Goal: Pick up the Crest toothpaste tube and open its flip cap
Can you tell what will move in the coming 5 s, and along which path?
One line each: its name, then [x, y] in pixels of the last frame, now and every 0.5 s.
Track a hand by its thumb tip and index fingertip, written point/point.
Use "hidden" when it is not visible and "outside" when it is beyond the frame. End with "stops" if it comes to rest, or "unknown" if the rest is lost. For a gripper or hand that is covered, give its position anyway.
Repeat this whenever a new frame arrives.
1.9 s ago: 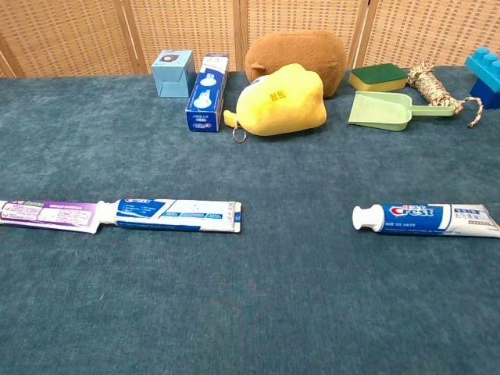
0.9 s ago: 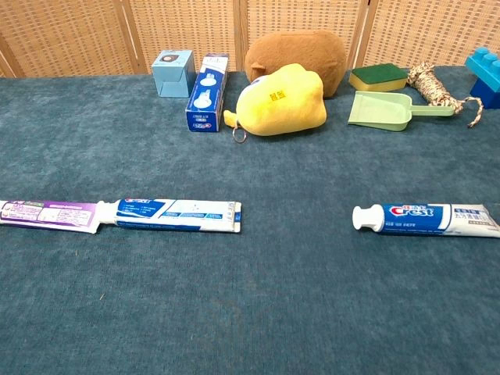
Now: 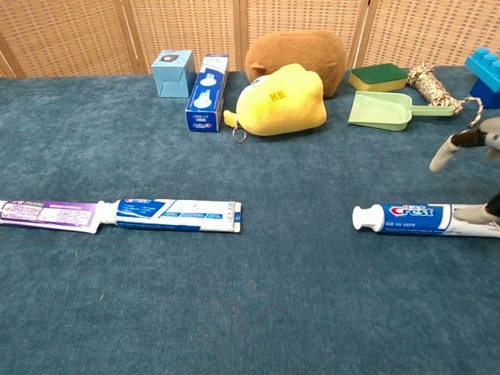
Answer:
blue and white Crest toothpaste tube: [427, 220] [427, 220] [427, 220] [427, 220] [424, 224] [411, 216] [422, 186] [422, 171] [407, 167] [384, 165] [368, 161]
left robot hand: outside outside outside outside outside outside outside [44, 111]/[83, 70] [144, 115]/[178, 85] [232, 119]/[264, 97] [273, 114]/[301, 96]
right robot hand: [455, 214]/[434, 168] [449, 228]/[432, 187] [444, 237]/[427, 198] [454, 234]/[438, 201] [447, 237]/[437, 210] [420, 228]/[423, 205] [435, 199]/[438, 175] [441, 187]/[441, 159] [423, 183]/[422, 153] [399, 182]/[399, 151] [383, 180]/[383, 148]

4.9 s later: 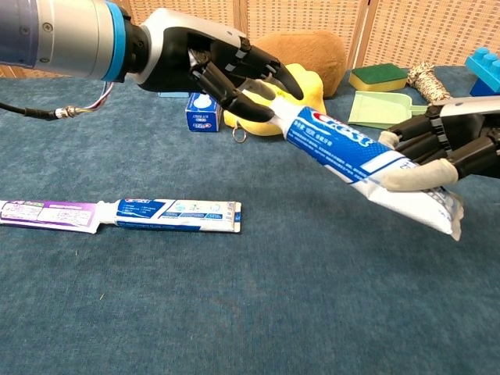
blue and white Crest toothpaste tube: [368, 162] [367, 157] [372, 156] [376, 152] [379, 146] [380, 139] [403, 173] [399, 175] [433, 148] [453, 159] [457, 171]
left robot hand: [271, 115]/[301, 97] [283, 109]/[303, 94] [285, 106]/[303, 91] [285, 103]/[301, 89] [284, 102]/[300, 88] [286, 99]/[298, 83] [279, 90]/[281, 83] [267, 72]/[278, 70] [162, 42]/[188, 34] outside outside
right robot hand: [384, 181]/[384, 148] [380, 177]/[383, 145] [385, 175]/[387, 143] [390, 171]/[392, 139] [394, 164]/[398, 135] [398, 158]/[406, 133] [405, 169]/[422, 152] [401, 170]/[417, 153] [444, 144]/[461, 127] [465, 155]/[481, 140] [473, 161]/[475, 150]

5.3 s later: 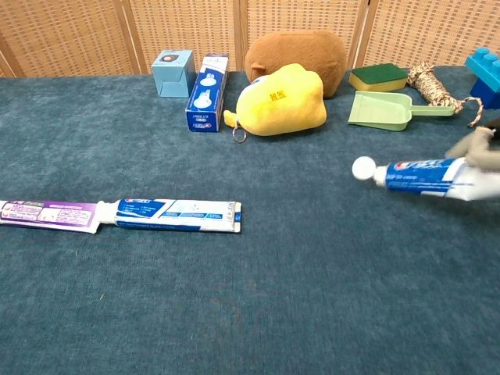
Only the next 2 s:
blue and white Crest toothpaste tube: [445, 178] [442, 223] stops
right robot hand: [467, 159]/[448, 155] [477, 133]/[459, 115] [498, 125]/[491, 102] outside outside

